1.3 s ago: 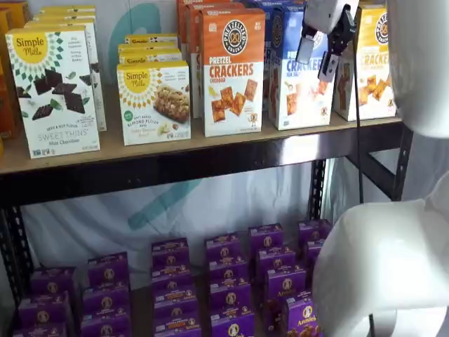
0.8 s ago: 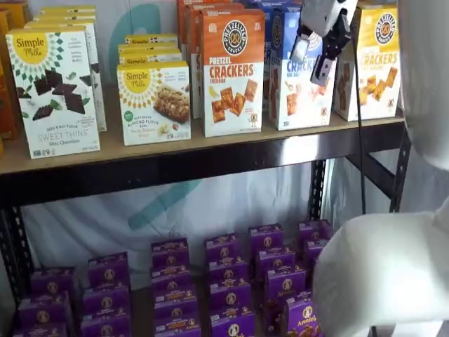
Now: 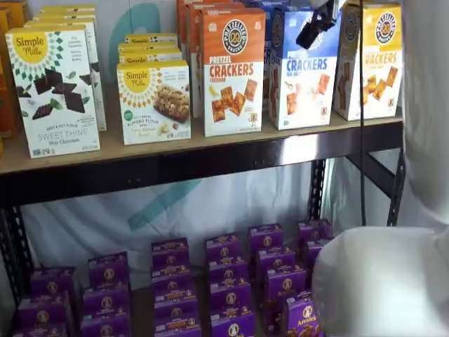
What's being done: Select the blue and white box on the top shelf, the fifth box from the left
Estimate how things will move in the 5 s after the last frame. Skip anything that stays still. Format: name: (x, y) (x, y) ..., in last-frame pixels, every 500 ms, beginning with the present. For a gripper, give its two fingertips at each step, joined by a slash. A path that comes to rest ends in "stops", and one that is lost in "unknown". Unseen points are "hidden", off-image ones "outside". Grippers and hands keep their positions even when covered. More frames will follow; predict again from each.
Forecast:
robot gripper: (299, 41)/(306, 48) (298, 31)/(305, 36) (301, 29)/(307, 34) (304, 23)/(310, 28) (306, 18)/(311, 23) (304, 20)/(309, 27) (304, 22)/(309, 30) (305, 23)/(311, 32) (308, 25)/(314, 34) (306, 31)/(314, 39) (304, 36)/(311, 42)

